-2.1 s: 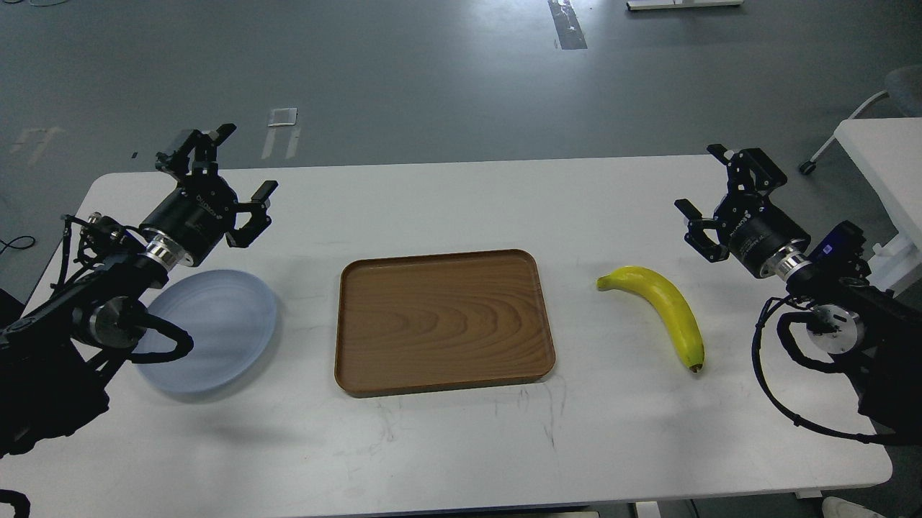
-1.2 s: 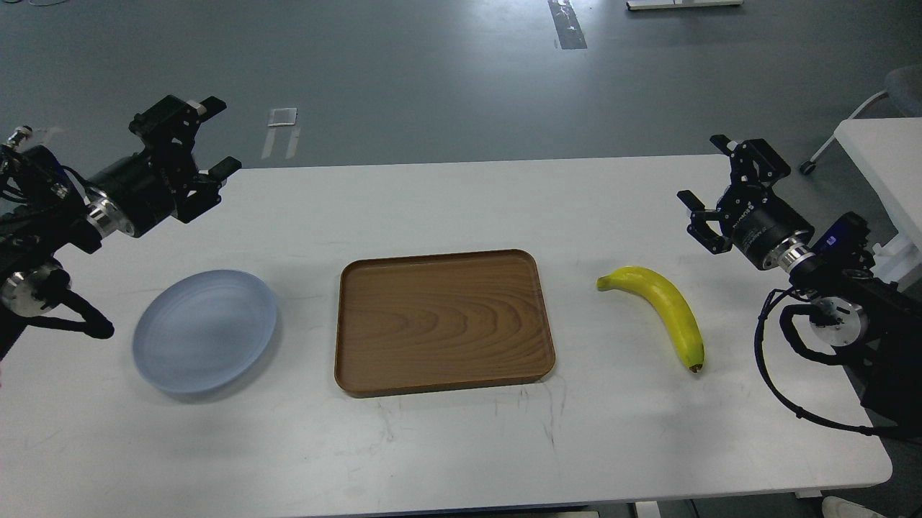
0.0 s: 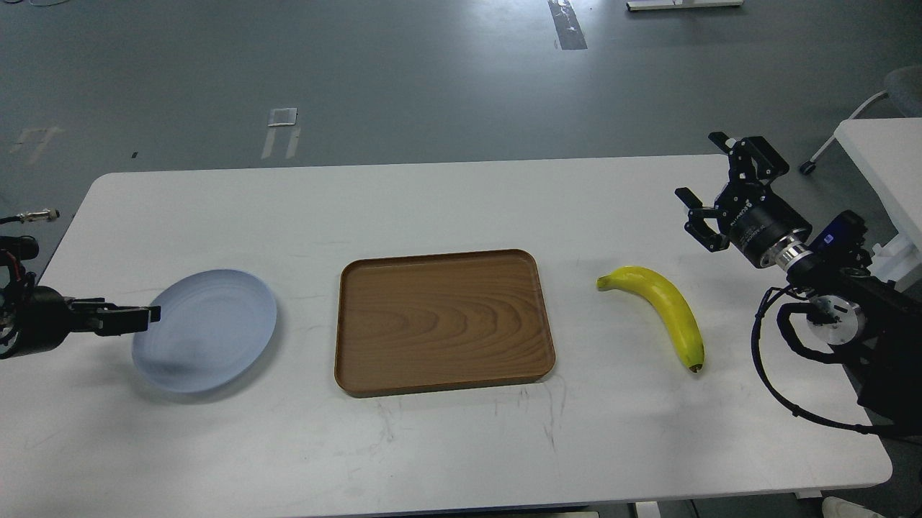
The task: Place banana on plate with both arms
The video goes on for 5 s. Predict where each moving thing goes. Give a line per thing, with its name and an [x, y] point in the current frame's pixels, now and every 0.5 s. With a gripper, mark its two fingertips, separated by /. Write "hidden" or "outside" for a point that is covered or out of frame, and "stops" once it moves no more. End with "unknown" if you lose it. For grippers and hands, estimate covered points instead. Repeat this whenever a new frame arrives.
light blue plate: [205, 331] [205, 331] [204, 330] [225, 308] [293, 244] [401, 263] [437, 292] [443, 305] [445, 312] stops
robot's left gripper: [160, 311]/[108, 305] [161, 327]/[119, 325] [148, 326]/[144, 326] [145, 312]/[145, 312] [216, 206]/[216, 206] [367, 229]/[367, 229] [399, 258]/[399, 258] [411, 272]/[395, 266] [435, 231]/[393, 231] [303, 26]/[326, 92] [222, 88]/[265, 144]
robot's right gripper: [719, 133]/[684, 184] [718, 134]/[684, 185] [717, 135]/[683, 187] [718, 135]/[684, 186] [723, 133]/[689, 185] [729, 130]/[694, 182] [738, 129]/[703, 181] [736, 130]/[701, 182] [737, 128]/[702, 181] [745, 120]/[709, 173] [731, 107]/[706, 163]

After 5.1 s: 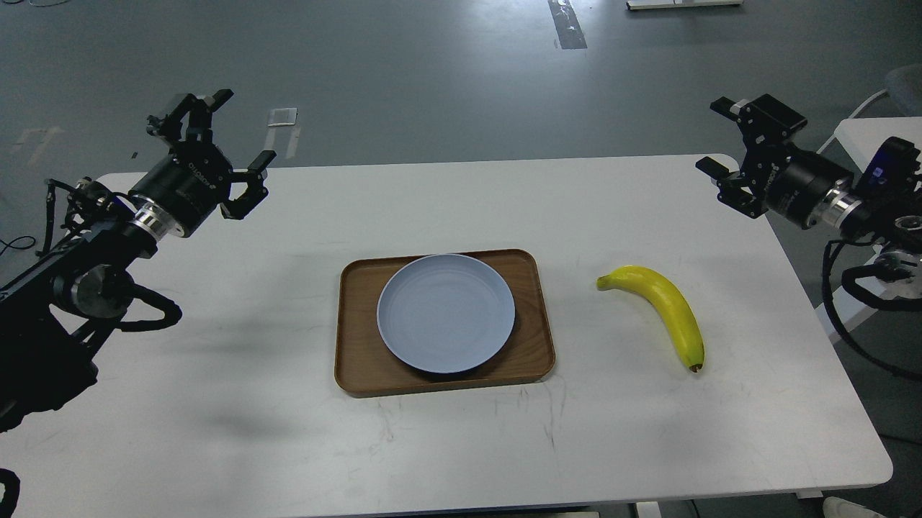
yellow banana: [663, 307] [663, 307] [663, 307] [663, 307] [662, 308] [662, 285] [615, 242] [508, 250] [469, 277] [458, 290] [454, 301]
robot's right gripper: [716, 93]/[705, 149] [654, 194]/[696, 197] [645, 280]/[688, 264] [643, 302]/[684, 285] [648, 311]/[674, 299] [673, 295]/[680, 292] [607, 224]/[615, 220] [500, 254]/[508, 251] [472, 283]/[481, 279] [457, 289]/[467, 286] [455, 295]/[479, 288]

